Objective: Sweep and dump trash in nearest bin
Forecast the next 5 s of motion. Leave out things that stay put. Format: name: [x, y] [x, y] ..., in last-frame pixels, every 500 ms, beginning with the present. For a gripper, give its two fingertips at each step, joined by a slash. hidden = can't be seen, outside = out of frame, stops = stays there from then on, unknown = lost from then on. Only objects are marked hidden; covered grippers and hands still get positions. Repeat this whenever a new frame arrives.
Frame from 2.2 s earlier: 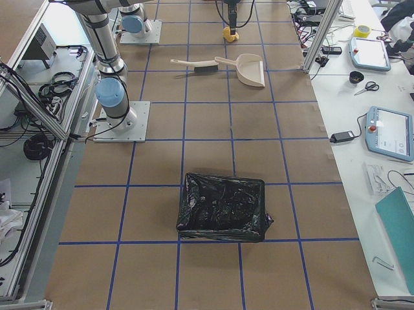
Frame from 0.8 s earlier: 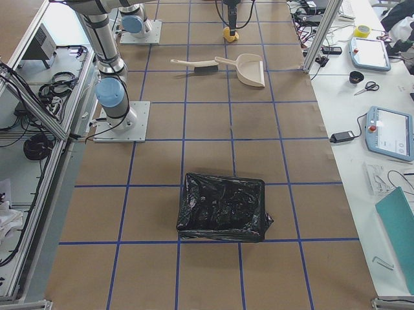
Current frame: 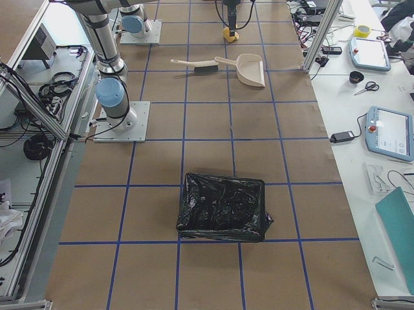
beige dustpan: [247, 68] [247, 68] [247, 68] [247, 68] [247, 68] [247, 68] [247, 68] [247, 68] [247, 69] [251, 65] [262, 53]
robot's left gripper: outside outside outside outside/[242, 3] [245, 15]/[246, 23] [244, 34]/[245, 42] [237, 49]/[236, 58] [229, 56]/[227, 66] [224, 60]/[221, 68] [221, 63]/[220, 66] [230, 54]/[229, 57]
robot's right gripper: [232, 24]/[232, 36] [231, 26]/[231, 38] [229, 26]/[229, 38] [225, 26]/[225, 38] [202, 22]/[203, 33] [184, 29]/[185, 40] [182, 44]/[183, 55] [180, 50]/[182, 61] [179, 56]/[181, 65] [177, 59]/[179, 68] [176, 59]/[177, 68]

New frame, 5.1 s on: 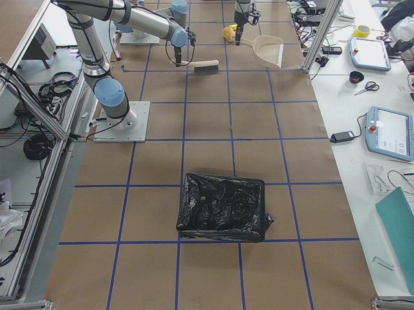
beige hand brush: [199, 65] [199, 65] [200, 64] [200, 62] [201, 60] [204, 51] [206, 46] [208, 43] [211, 41] [213, 39] [215, 37]
beige dustpan: [265, 50] [266, 24] [259, 12] [249, 10] [239, 8] [235, 12] stops
robot's left gripper: [235, 48]/[234, 51] [242, 21]/[241, 23] outside outside outside outside [237, 1]/[233, 0] stops
robot's right gripper: [176, 59]/[177, 68] [176, 60]/[177, 67] [176, 63]/[176, 66] [177, 60]/[176, 63] [180, 51]/[178, 54] [186, 41]/[183, 42] [193, 33]/[190, 34] [197, 31]/[193, 32] [201, 28]/[197, 29] [201, 26]/[198, 26] [201, 24]/[198, 25]

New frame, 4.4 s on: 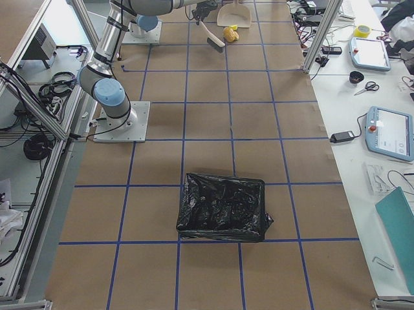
beige hand brush: [213, 39] [215, 38] [217, 37] [219, 36] [222, 33] [225, 30] [227, 28] [228, 27] [230, 26] [234, 30] [221, 44]
yellow sponge piece: [233, 27] [233, 27] [233, 27] [233, 26] [232, 23] [231, 19] [231, 16] [231, 13] [231, 10] [231, 10] [231, 6]
golden bread roll: [228, 34] [228, 34] [229, 34] [230, 33] [232, 29] [234, 24] [235, 22] [236, 19] [237, 18] [237, 18] [237, 14]
small yellow-orange lump: [235, 36] [235, 36] [235, 36] [236, 35] [237, 31] [238, 27] [236, 24] [232, 21] [228, 19] [228, 19] [228, 15]
robot's right gripper: [201, 26]/[198, 27] [201, 24]/[198, 25] [202, 23]/[199, 24] [204, 24]/[201, 25] [204, 24]/[202, 26] [203, 24]/[202, 26] [204, 20]/[205, 23] [205, 19]/[205, 22] [206, 24]/[206, 27] [211, 25]/[211, 28] [200, 39]/[200, 42]

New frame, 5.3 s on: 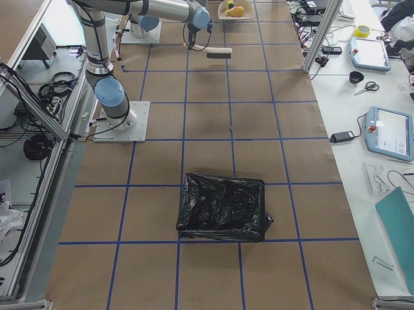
beige hand brush: [214, 52] [202, 62] [200, 65] stops
robot's right gripper: [187, 49]/[187, 52] [176, 60]/[177, 62] [175, 62]/[175, 64] [176, 61]/[175, 64] [176, 62]/[176, 66] [179, 60]/[177, 68] [187, 46]/[186, 55] [187, 21]/[186, 31] [194, 20]/[195, 31] [210, 27]/[212, 39] [211, 30]/[213, 42]

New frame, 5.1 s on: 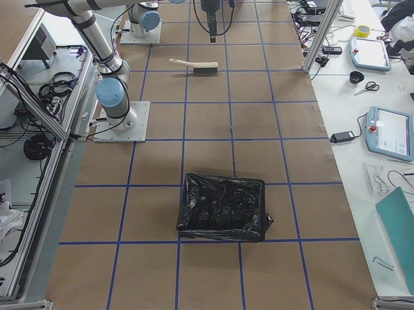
beige dustpan: hidden hidden [267, 10] [256, 35] [250, 50] [247, 60] [247, 65] stops
robot's left gripper: outside outside [237, 8]/[235, 11] [226, 30]/[225, 33] [220, 45]/[219, 48] [218, 53]/[217, 56] [221, 58]/[220, 62] [221, 60]/[220, 63] stops

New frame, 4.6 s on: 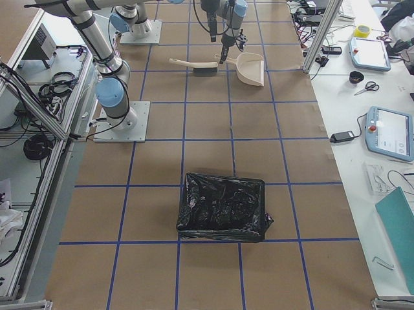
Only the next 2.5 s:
robot's left gripper: [220, 62]/[220, 65] [221, 57]/[221, 66] [232, 35]/[233, 43] outside/[238, 8] outside outside

